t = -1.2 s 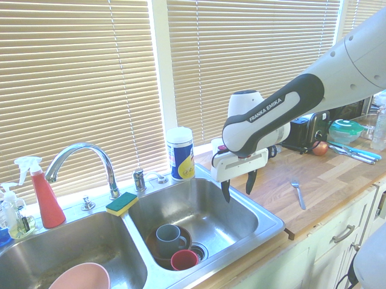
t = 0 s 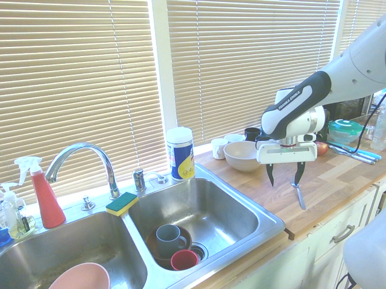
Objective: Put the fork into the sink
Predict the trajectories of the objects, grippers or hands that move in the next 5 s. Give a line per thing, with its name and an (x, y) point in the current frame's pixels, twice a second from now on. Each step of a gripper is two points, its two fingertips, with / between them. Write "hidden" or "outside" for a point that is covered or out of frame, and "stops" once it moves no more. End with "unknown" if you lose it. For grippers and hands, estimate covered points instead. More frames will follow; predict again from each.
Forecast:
silver fork: (299, 194) (299, 194) (299, 194) (300, 195) (301, 195) (274, 199) (243, 204) (213, 209) (211, 234) (209, 241) (207, 245)
robot gripper: (273, 186)/(296, 185) (280, 190)/(302, 189) (287, 193)/(308, 193) (292, 194)/(306, 194) (298, 193)/(303, 194) (272, 197)/(275, 197) (241, 202)/(244, 201) (212, 208)/(214, 206) (210, 234)/(213, 233) (208, 241)/(212, 240) (206, 245)/(211, 243)

